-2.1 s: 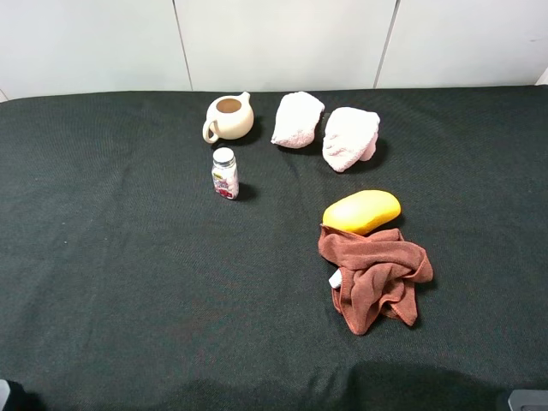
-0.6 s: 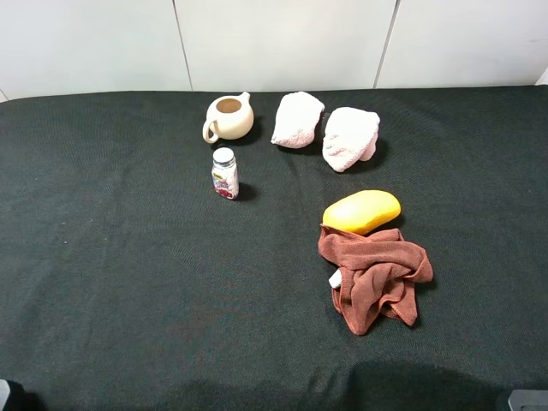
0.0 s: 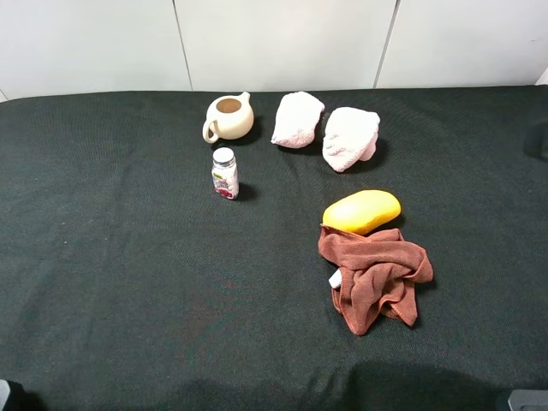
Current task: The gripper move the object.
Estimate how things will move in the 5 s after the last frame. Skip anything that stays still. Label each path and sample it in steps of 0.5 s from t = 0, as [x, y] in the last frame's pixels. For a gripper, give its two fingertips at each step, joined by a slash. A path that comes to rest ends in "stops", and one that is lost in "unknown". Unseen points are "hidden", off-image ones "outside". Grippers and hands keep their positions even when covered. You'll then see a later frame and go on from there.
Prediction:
black robot gripper: [525, 150]/[528, 131] [484, 105]/[484, 88] [427, 90]/[426, 75] [348, 120]/[349, 105] [269, 149]/[271, 135] [246, 160]/[250, 145] [214, 169]/[225, 152] [187, 163]/[215, 139] [187, 163]/[229, 132] [188, 166]/[242, 128] [197, 172]/[248, 132]

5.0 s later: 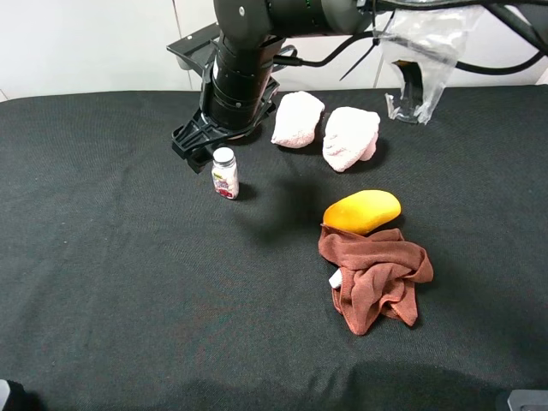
small candy bottle with silver cap: [225, 174] [225, 174] [225, 174] [225, 174] [225, 174] [225, 174] [225, 174] [225, 174] [227, 176] [231, 173] [239, 146]
black robot gripper: [197, 172]/[248, 132] [199, 184]/[250, 144] [197, 181]/[246, 143] [201, 190]/[248, 152] [205, 199]/[249, 162] [206, 202]/[249, 165] [209, 199]/[246, 168] [217, 192]/[239, 173] [220, 193]/[239, 177] [223, 191]/[242, 175] [229, 166]/[251, 150]

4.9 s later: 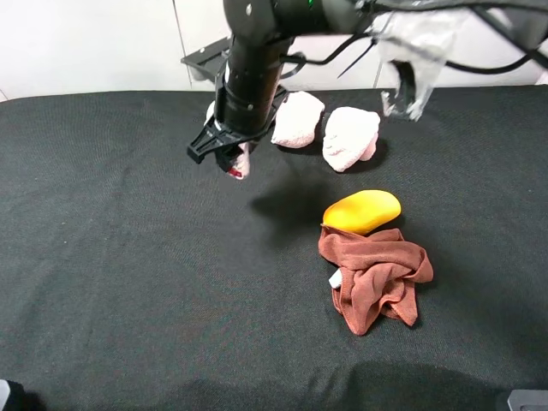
small candy bottle with silver cap: [236, 151] [256, 122] [266, 119] [305, 93] [355, 68] [399, 58] [420, 61] [423, 77] [420, 97] [416, 113] [412, 119]
black robot gripper: [226, 170]/[248, 154] [243, 143]/[268, 127] [252, 140]/[278, 123] [290, 111]/[315, 96] [338, 83]/[362, 72] [380, 71]/[404, 62] [400, 73]/[425, 67] [403, 89]/[427, 83] [401, 108]/[424, 103] [398, 125]/[421, 119] [395, 132]/[417, 125]

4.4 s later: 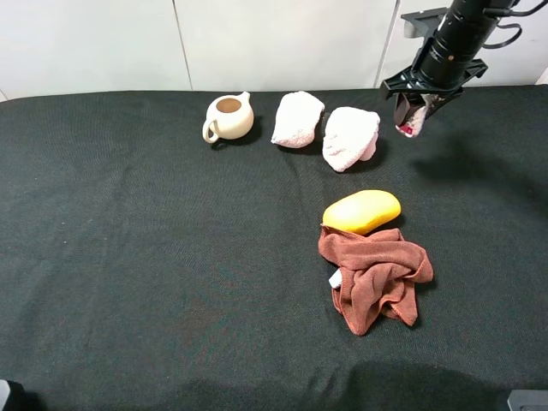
small candy bottle with silver cap: [417, 112] [413, 118] [409, 124] [406, 131] [406, 131] [405, 129] [409, 129] [411, 130] [410, 133] [408, 141] [407, 141]
black robot gripper: [399, 124]/[421, 118] [395, 131]/[417, 124] [392, 137]/[413, 130] [389, 144]/[410, 137] [389, 143]/[410, 137] [388, 142]/[409, 135] [392, 142]/[413, 135] [394, 144]/[415, 137] [393, 144]/[416, 137] [390, 145]/[420, 136] [386, 146]/[424, 135]

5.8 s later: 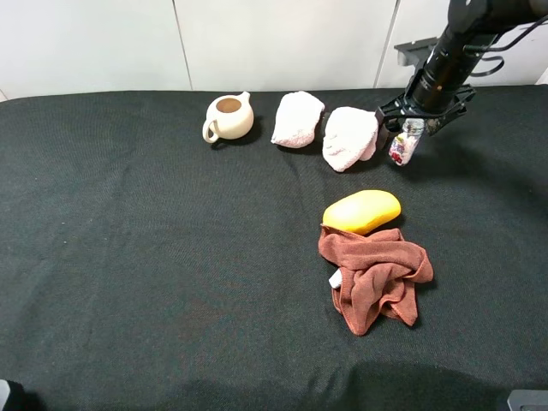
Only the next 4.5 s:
black robot gripper: [379, 148]/[431, 133] [401, 95]/[458, 79] outside outside outside outside outside outside outside outside

